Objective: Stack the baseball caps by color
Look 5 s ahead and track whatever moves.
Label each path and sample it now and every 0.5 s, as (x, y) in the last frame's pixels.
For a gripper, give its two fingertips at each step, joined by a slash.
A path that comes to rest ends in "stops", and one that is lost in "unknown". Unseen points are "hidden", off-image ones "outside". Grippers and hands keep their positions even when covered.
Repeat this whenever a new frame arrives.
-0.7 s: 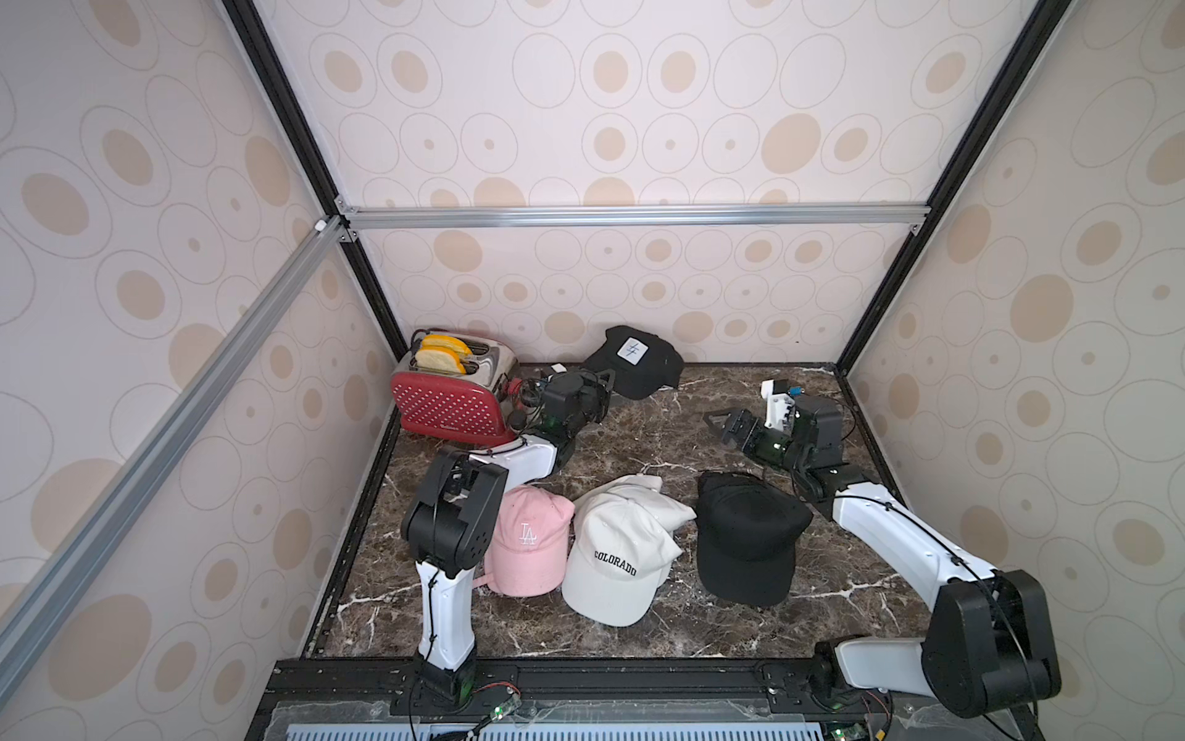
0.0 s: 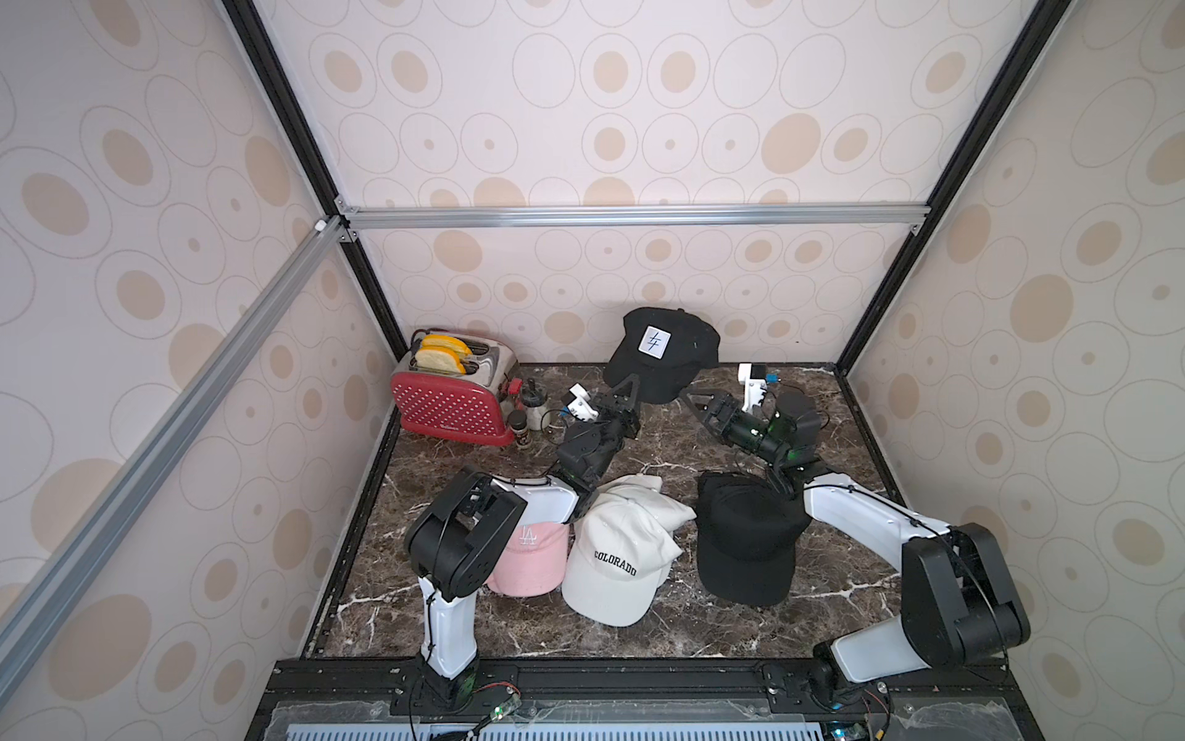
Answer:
black cap with white patch: (661, 354) (664, 351) (666, 349) (672, 347) (693, 377) (716, 414) (740, 452) (742, 480) (749, 501) (748, 505) (748, 518)
left gripper: (633, 376)/(639, 380) (636, 375)/(641, 379) (638, 374)/(644, 378) (637, 374)/(647, 379) (641, 385)/(647, 399) (647, 399)/(645, 422) (653, 412)/(643, 445) (665, 436)/(654, 470) (677, 456)/(662, 486) (682, 467)/(662, 493) (684, 470)/(661, 495)
right gripper: (683, 393)/(689, 408) (678, 386)/(683, 402) (673, 379)/(677, 397) (669, 376)/(674, 386) (692, 405)/(696, 412) (721, 442)/(724, 448) (750, 478)/(752, 484) (758, 504)/(760, 510) (763, 525)/(765, 530) (757, 527)/(758, 532) (762, 535)/(765, 542)

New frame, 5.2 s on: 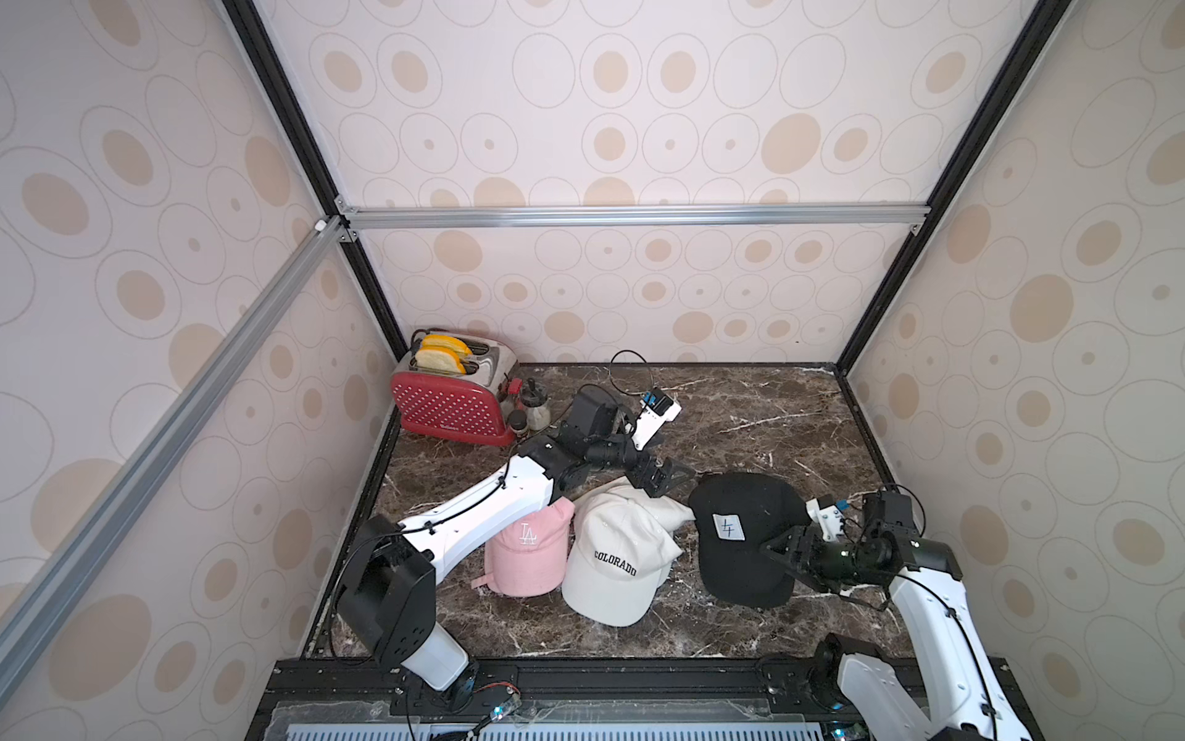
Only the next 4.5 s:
left gripper: (685, 471)/(661, 495) (684, 471)/(660, 495) (683, 471)/(659, 496) (681, 471)/(657, 496) (663, 441)/(640, 470) (558, 392)/(563, 428) (436, 436)/(448, 459) (383, 482)/(392, 506) (422, 467)/(485, 461) (439, 469)/(496, 468)
right gripper: (765, 543)/(768, 552) (763, 529)/(767, 540) (762, 514)/(766, 527) (761, 500)/(765, 515) (776, 474)/(780, 493) (808, 469)/(810, 495) (800, 501)/(802, 529) (791, 456)/(783, 482) (828, 485)/(818, 504) (796, 487)/(797, 507)

